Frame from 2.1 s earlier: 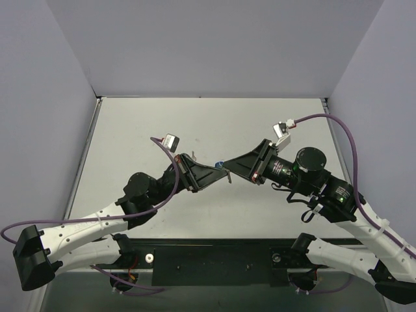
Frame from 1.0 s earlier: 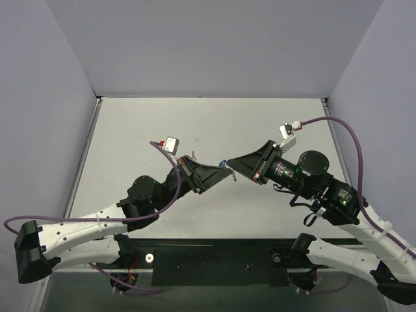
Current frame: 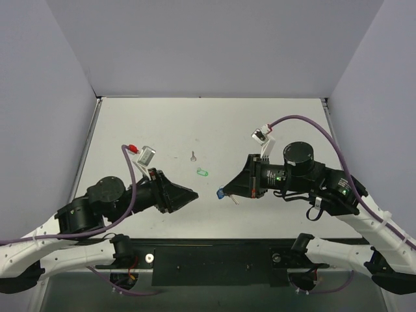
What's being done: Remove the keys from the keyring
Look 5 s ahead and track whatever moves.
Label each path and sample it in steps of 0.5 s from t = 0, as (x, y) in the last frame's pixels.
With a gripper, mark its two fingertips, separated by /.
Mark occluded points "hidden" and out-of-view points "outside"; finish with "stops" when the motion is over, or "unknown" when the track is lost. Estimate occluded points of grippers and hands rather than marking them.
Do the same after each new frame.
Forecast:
blue key tag: (220, 194) (215, 207) (215, 209) (215, 211) (216, 215) (217, 214) (218, 212) (217, 208) (216, 206) (214, 202) (215, 198)
silver key: (233, 198) (231, 209) (231, 211) (231, 213) (232, 213) (233, 213) (233, 208) (230, 205) (227, 204) (226, 201) (226, 198)
metal keyring: (222, 189) (218, 201) (217, 203) (217, 205) (218, 207) (219, 206) (219, 204) (217, 200) (216, 197) (215, 194) (215, 191)
robot's left gripper: (193, 191)/(198, 194) (203, 195)/(210, 201) (207, 197)/(210, 204) (214, 197)/(215, 202) (217, 201)/(217, 203) (220, 203)/(220, 203) (221, 199)/(221, 199) (217, 195)/(217, 195) (216, 194)/(216, 194) (215, 190)/(215, 190) (215, 185)/(215, 185)
robot's right gripper: (224, 189)/(225, 189) (219, 202)/(220, 201) (219, 206)/(220, 205) (219, 206)/(220, 205) (219, 206)/(219, 205) (220, 206)/(220, 205) (220, 205)/(221, 201) (218, 200)/(220, 197) (217, 197)/(218, 195) stops

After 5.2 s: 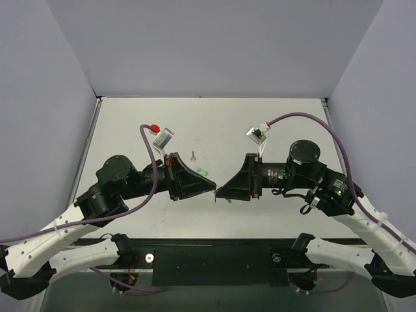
blue key tag: (215, 197) (215, 196) (212, 190) (208, 184) (208, 186) (216, 198) (225, 211) (219, 216) (214, 224) (215, 222) (215, 217)
silver key: (226, 197) (226, 198) (221, 194) (217, 188) (217, 188) (225, 199) (234, 211) (230, 218) (228, 224) (229, 223) (227, 219)
metal keyring: (215, 190) (216, 188) (213, 183) (210, 177) (210, 178) (219, 191) (227, 205) (221, 211) (217, 217) (218, 215) (217, 210)
robot's left gripper: (215, 184)/(215, 184) (215, 184)/(215, 184) (215, 178)/(215, 178) (209, 170)/(209, 170) (207, 171)/(210, 172) (201, 176)/(208, 181) (207, 197)/(213, 203) (213, 208)/(215, 216) (216, 208)/(217, 213) (218, 211)/(218, 212) (218, 208)/(218, 208)
robot's right gripper: (217, 193)/(219, 190) (218, 188)/(218, 187) (215, 184)/(215, 184) (210, 176)/(210, 176) (210, 178)/(210, 178) (219, 185)/(220, 184) (231, 208)/(233, 208) (223, 213)/(224, 213) (219, 217)/(220, 217) (219, 217)/(220, 216) (220, 211)/(220, 210)

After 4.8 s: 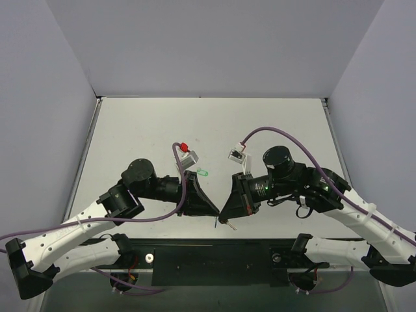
blue key tag: (216, 222) (214, 209) (214, 201) (223, 201) (234, 215) (238, 221) (238, 221) (237, 220) stops
silver key: (229, 224) (225, 210) (226, 203) (237, 202) (248, 214) (252, 219) (251, 219) (251, 218) (250, 218) stops
metal keyring: (218, 215) (215, 201) (215, 194) (227, 193) (235, 206) (239, 212) (239, 212) (239, 212) (239, 211) stops
robot's left gripper: (219, 212)/(219, 212) (215, 198)/(215, 198) (212, 188)/(212, 189) (202, 183)/(205, 194) (216, 194)/(217, 204) (229, 203)/(227, 211) (234, 208)/(233, 214) (237, 208)/(236, 214) (237, 202)/(237, 211) (238, 207)/(238, 210) (238, 205)/(238, 205)
robot's right gripper: (220, 216)/(220, 216) (218, 201)/(219, 200) (218, 191)/(218, 191) (230, 192)/(231, 191) (239, 205)/(240, 204) (241, 212)/(242, 211) (240, 211)/(241, 210) (241, 211)/(241, 210) (240, 211)/(241, 210) stops

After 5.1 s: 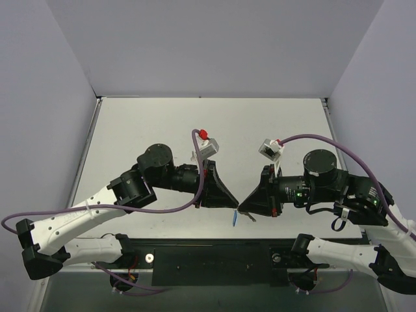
blue key tag: (235, 219) (235, 211) (238, 203) (240, 206) (241, 207) (242, 199) (237, 205) (230, 218) (228, 216) stops
silver key: (248, 215) (248, 210) (249, 206) (251, 204) (253, 202) (253, 202) (250, 207) (243, 216) (242, 216) stops
metal keyring: (237, 209) (237, 202) (239, 197) (241, 196) (243, 195) (243, 192) (240, 199) (231, 209) (229, 210) stops
robot's left gripper: (238, 204)/(238, 204) (237, 197)/(237, 197) (238, 194)/(238, 194) (240, 193)/(240, 193) (239, 193)/(245, 200) (220, 186)/(228, 194) (216, 183)/(222, 193) (223, 191)/(223, 201) (227, 199)/(226, 206) (229, 203)/(228, 206) (230, 205)/(230, 205)
robot's right gripper: (239, 207)/(240, 205) (238, 199)/(239, 198) (239, 195)/(240, 194) (243, 193)/(244, 192) (244, 190)/(245, 189) (245, 189)/(247, 188) (240, 199)/(241, 198) (233, 208)/(234, 207) (231, 208)/(232, 207) stops

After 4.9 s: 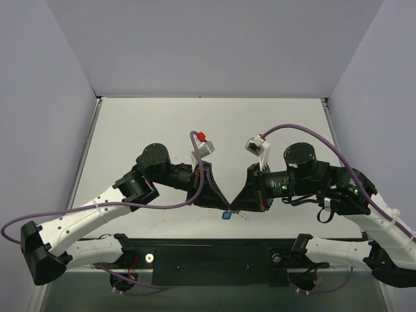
blue key tag: (227, 215) (227, 207) (229, 201) (229, 201) (231, 208) (228, 221) (227, 221) (226, 220) (227, 217) (227, 214) (229, 208)
silver key: (241, 214) (242, 207) (242, 203) (243, 203) (243, 209) (242, 220) (241, 219) (240, 217) (240, 215) (240, 212) (241, 207)
metal keyring: (229, 208) (230, 200) (232, 195) (233, 194) (232, 201) (230, 214) (229, 213) (228, 212) (229, 209) (229, 206) (231, 201)
robot's left gripper: (230, 207)/(230, 207) (229, 196)/(229, 196) (228, 187)/(228, 187) (227, 185)/(228, 187) (220, 181)/(224, 193) (223, 197)/(221, 208) (227, 200)/(225, 207) (229, 207)/(228, 212) (229, 209)/(229, 211) (229, 208)/(229, 208) (231, 199)/(231, 199)
robot's right gripper: (230, 206)/(231, 205) (232, 197)/(233, 196) (234, 194)/(235, 193) (234, 193)/(236, 193) (234, 201)/(235, 200) (232, 213)/(232, 212) (230, 213)/(231, 212) (229, 212)/(230, 211) (229, 209)/(230, 208) (230, 207)/(231, 206) (232, 198)/(233, 197)

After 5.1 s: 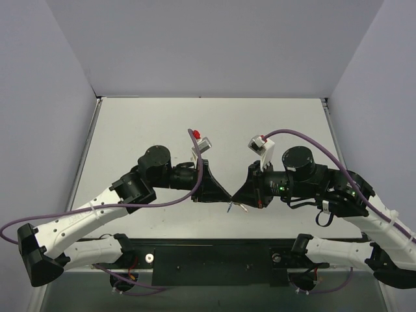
robot's left gripper: (231, 198)/(231, 198) (231, 193)/(231, 193) (231, 190)/(232, 192) (226, 187)/(230, 194) (224, 189)/(226, 201) (222, 197)/(223, 206) (223, 197)/(223, 206) (223, 195)/(223, 204) (226, 197)/(226, 202) (228, 203)/(228, 206) (230, 207)/(230, 207)
robot's right gripper: (233, 198)/(234, 197) (233, 196)/(235, 195) (233, 195)/(234, 194) (233, 197)/(234, 196) (229, 204)/(230, 203) stops

